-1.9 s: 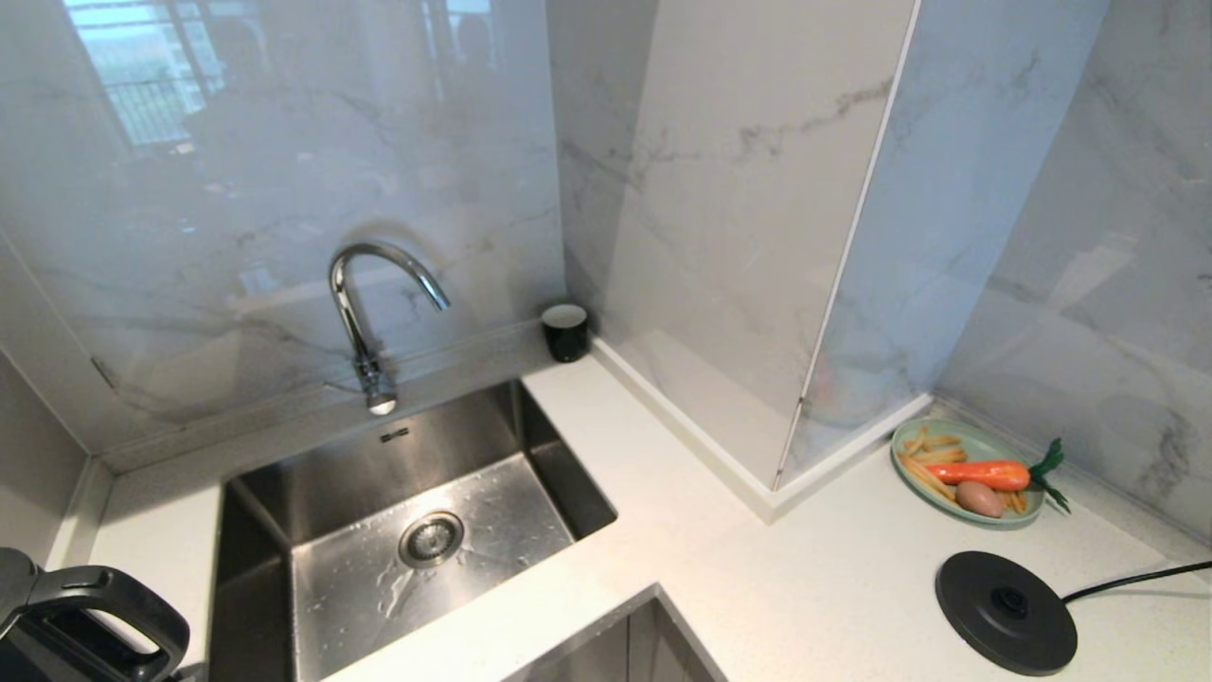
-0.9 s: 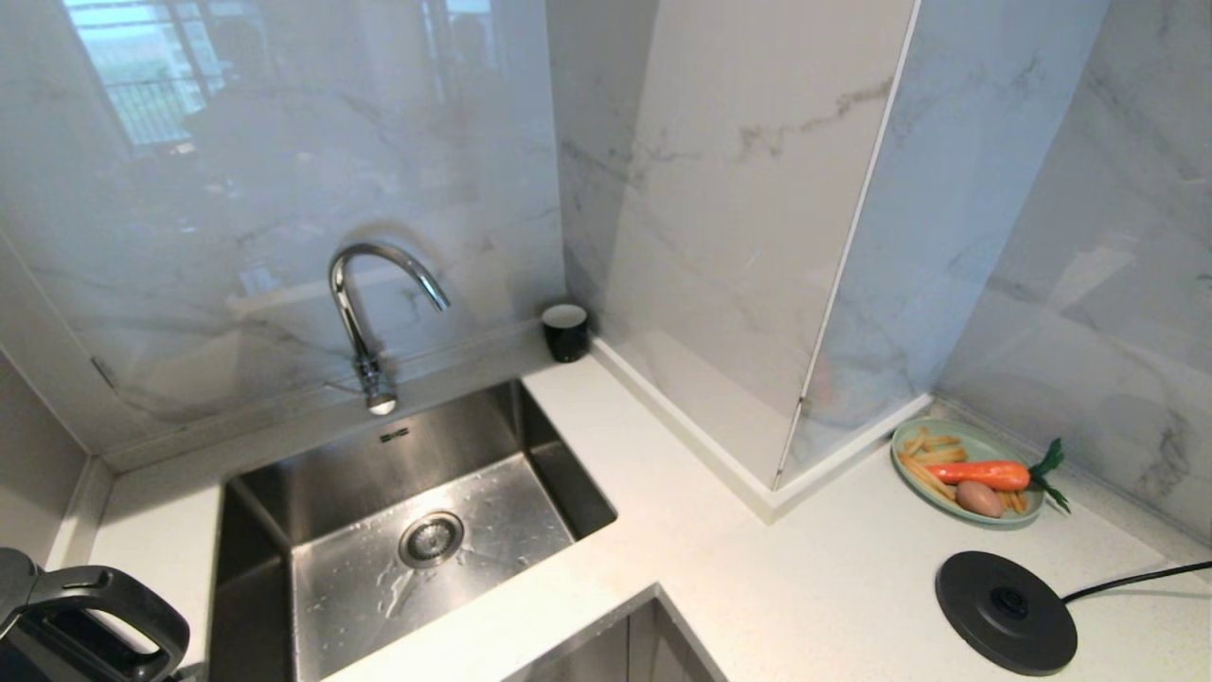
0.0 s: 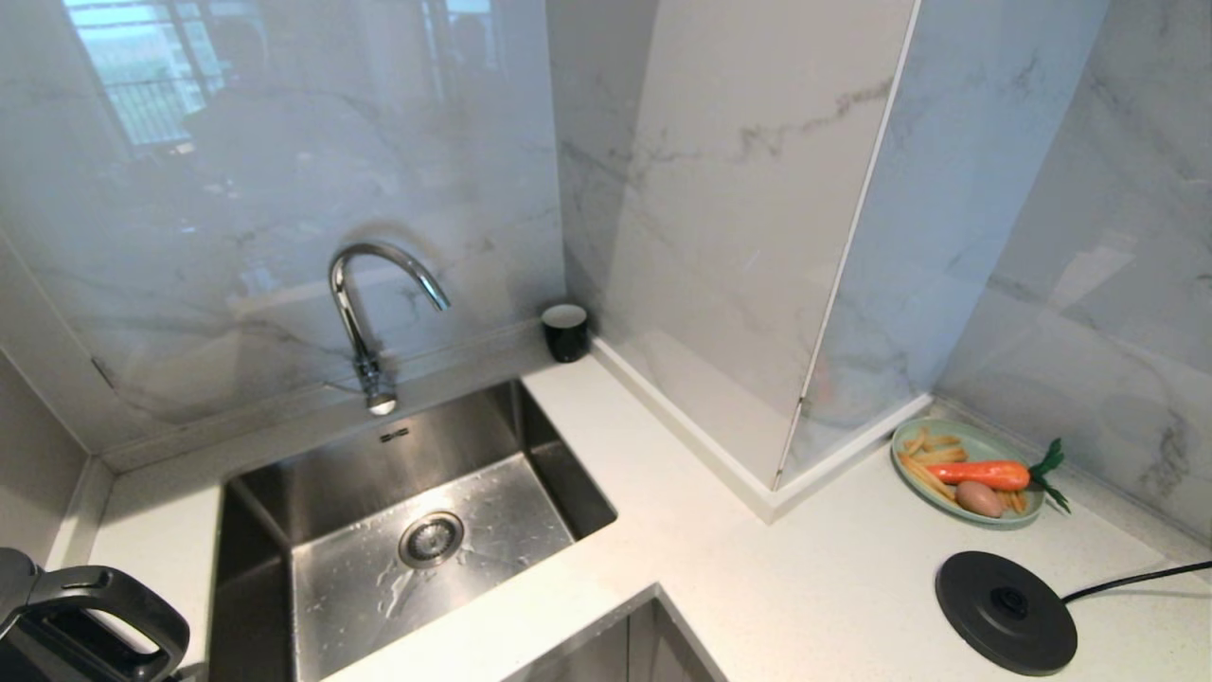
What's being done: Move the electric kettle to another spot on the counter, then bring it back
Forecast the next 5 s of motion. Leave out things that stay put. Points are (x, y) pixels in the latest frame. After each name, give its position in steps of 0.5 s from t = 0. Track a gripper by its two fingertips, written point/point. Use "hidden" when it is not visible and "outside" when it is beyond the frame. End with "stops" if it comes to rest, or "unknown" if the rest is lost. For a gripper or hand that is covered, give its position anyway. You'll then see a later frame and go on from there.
black electric kettle: (47, 659) (50, 656) (91, 604) (112, 575) (119, 565) stops
robot's left gripper: outside outside outside outside outside (120, 555)/(124, 554) (233, 547)/(237, 545) (258, 547)/(262, 546) (220, 564)/(285, 540) (201, 533)/(292, 500) (194, 529)/(295, 492)

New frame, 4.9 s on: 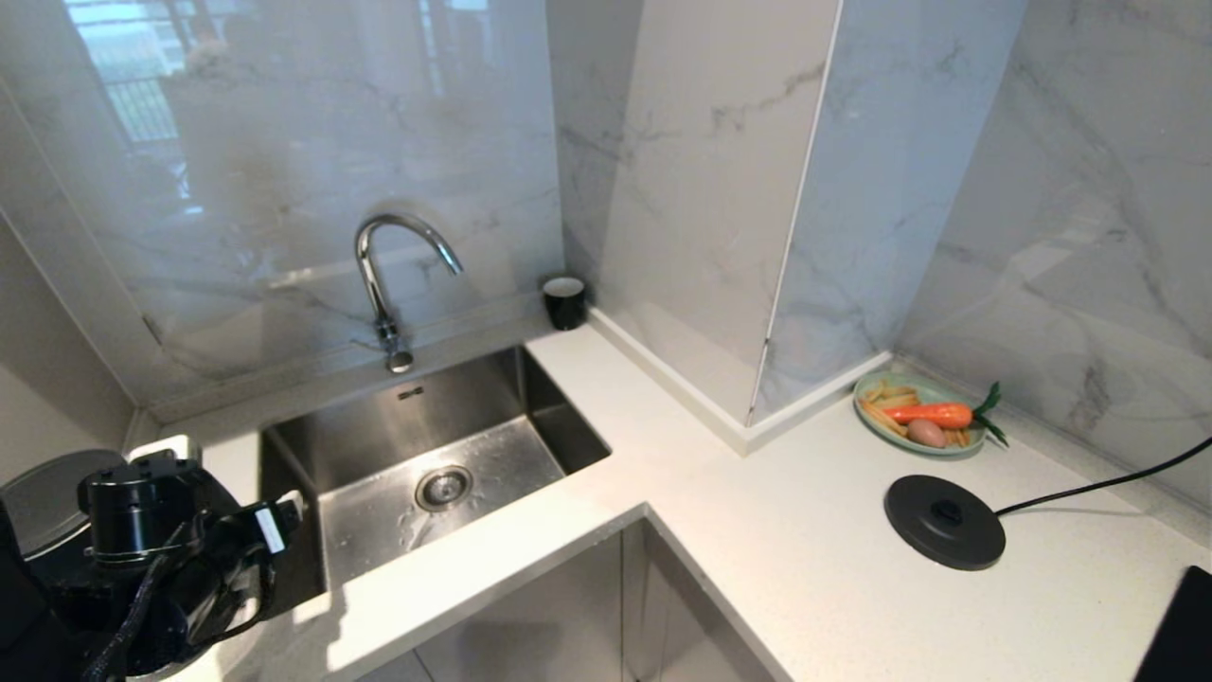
black electric kettle: (119, 565) (119, 565) (119, 565) (119, 565) (119, 565) (119, 565) (122, 562) (124, 560) (133, 546) (149, 524) (184, 502)
robot's left gripper: (192, 532)/(293, 494) (205, 513)/(304, 479) (200, 521)/(299, 486) (191, 495)/(289, 459) (182, 488)/(281, 452) (181, 491)/(280, 455) (210, 484)/(262, 466) (226, 477)/(248, 470) (226, 466)/(248, 458) (224, 445)/(247, 438) (276, 434)/(299, 430)

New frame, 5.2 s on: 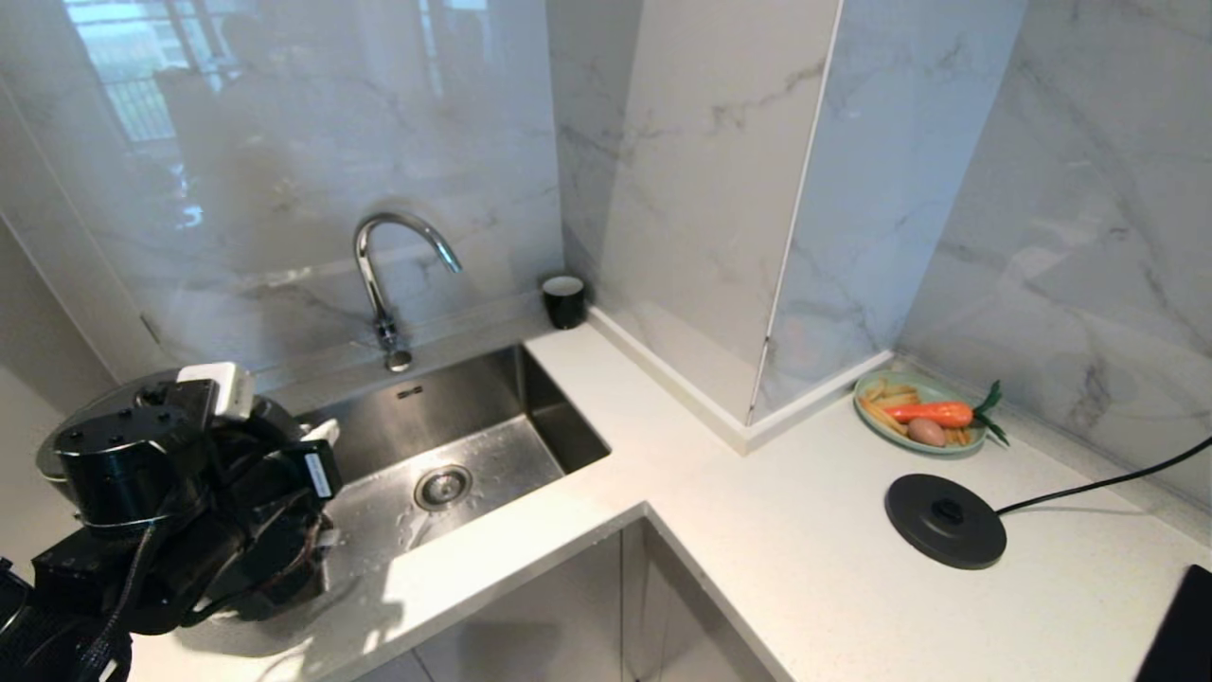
black electric kettle: (201, 493) (201, 478) (217, 504) (222, 511) (224, 507) (233, 493) (240, 480) (234, 485) (215, 485) (228, 490) (240, 490)
robot's left gripper: (301, 424)/(324, 421) (318, 417)/(341, 415) (338, 450)/(362, 450) (342, 451)/(365, 451) (341, 450)/(364, 450) (341, 430)/(365, 430) (354, 421)/(377, 421) (359, 421)/(382, 422) (346, 417)/(370, 415) (350, 424)/(376, 423) (359, 427)/(385, 426)

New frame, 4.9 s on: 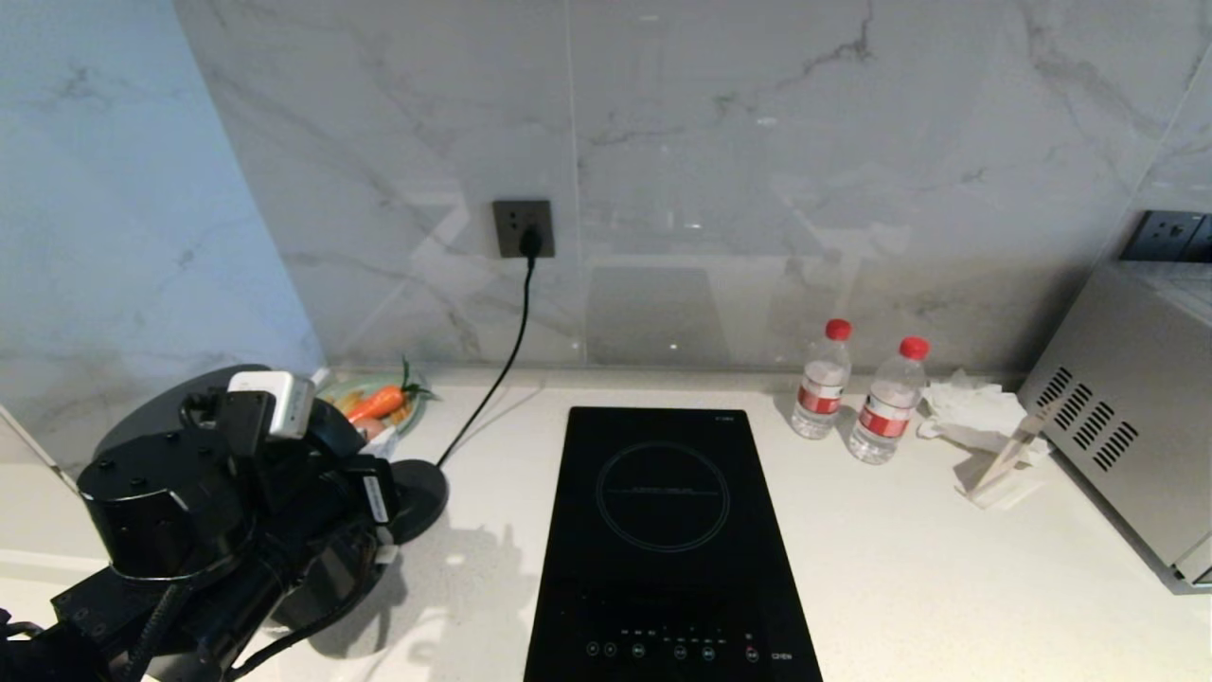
black electric kettle: (239, 493) (244, 482) (261, 480) (289, 484) (315, 482) (330, 477) (333, 479) (325, 486) (328, 487) (340, 487) (347, 485)
robot's left gripper: (358, 427)/(384, 426) (359, 426)/(385, 425) (360, 426)/(387, 426) (379, 421)/(404, 420) (402, 409)/(425, 408) (408, 406)/(431, 404) (409, 425)/(430, 423) (401, 432)/(423, 430) (407, 438)/(428, 437) (428, 446)/(448, 445) (436, 443)/(455, 443)

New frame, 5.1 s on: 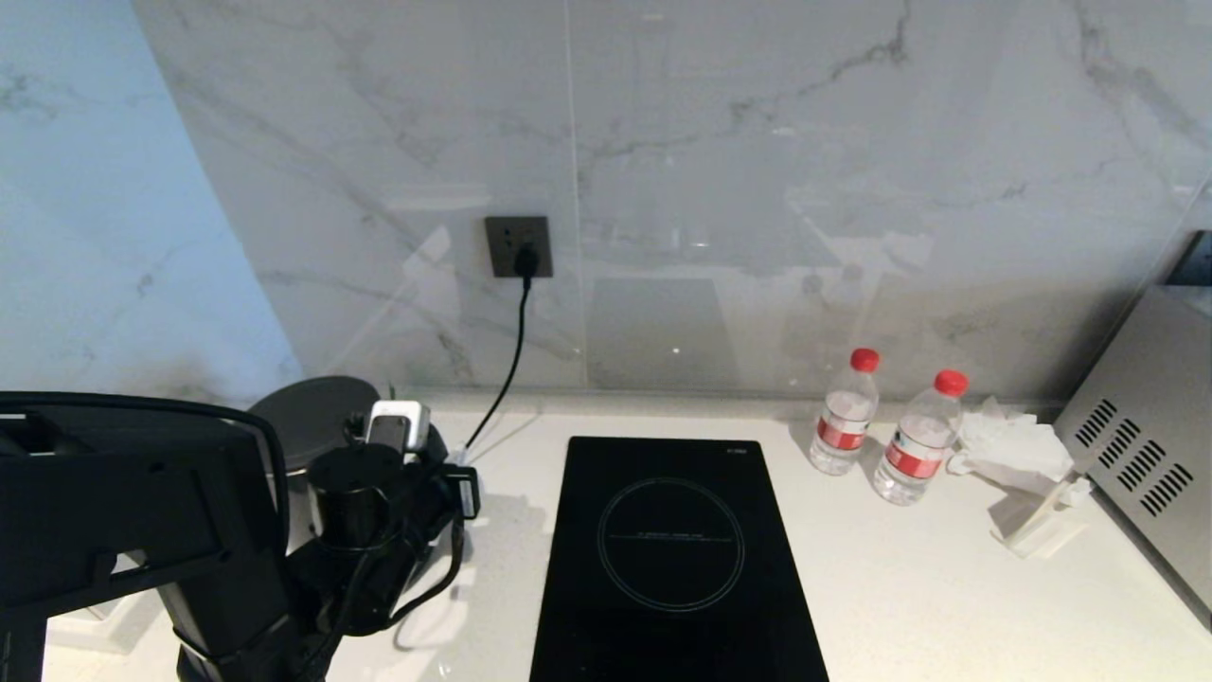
robot's left gripper: (437, 442)/(456, 442) (446, 443)/(465, 443) (443, 455)/(462, 455) (418, 451)/(474, 450) (404, 453)/(481, 451) (409, 447)/(493, 447) (419, 435)/(504, 436) (418, 429)/(504, 430) (419, 428)/(505, 430) (421, 429)/(508, 432) (442, 423)/(526, 434)

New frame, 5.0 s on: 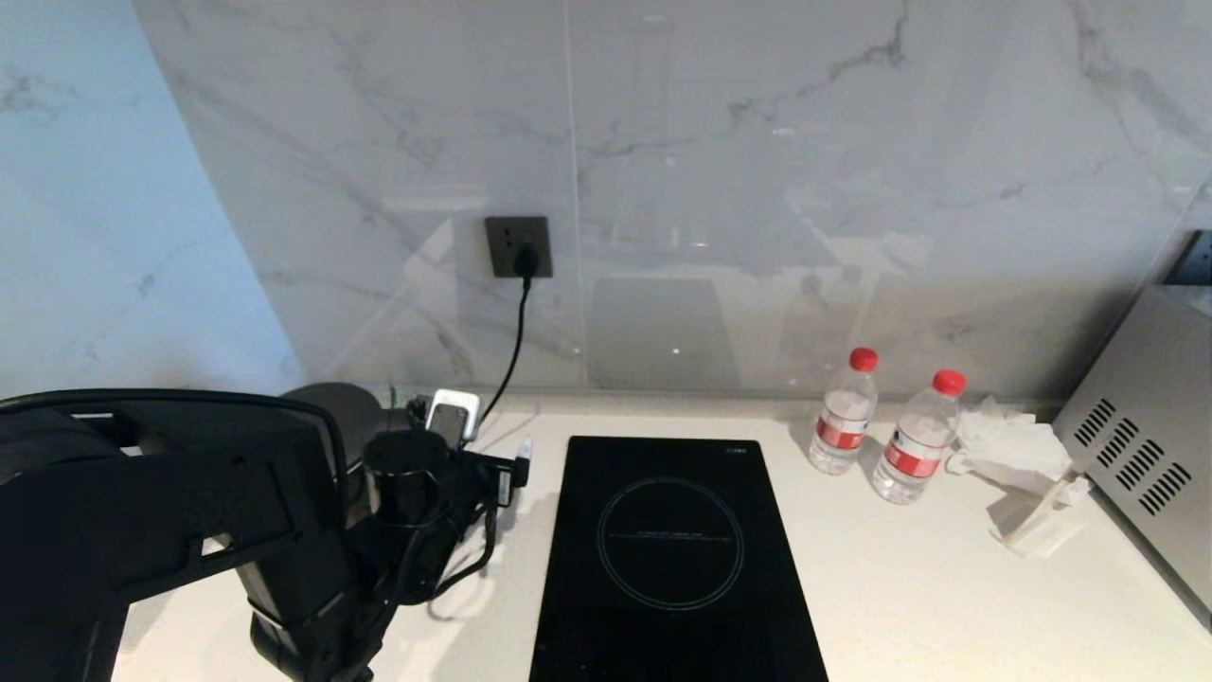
black electric kettle: (364, 489) (375, 483) (379, 481) (379, 480) (373, 477) (353, 475) (349, 475) stops
robot's left gripper: (442, 423)/(526, 434) (446, 421)/(528, 432) (456, 424)/(536, 437) (467, 426)/(544, 444) (459, 414)/(534, 432) (434, 406)/(509, 421) (431, 428)/(507, 444) (417, 435)/(495, 450) (420, 428)/(498, 442) (410, 440)/(489, 445) (436, 492)/(516, 506)

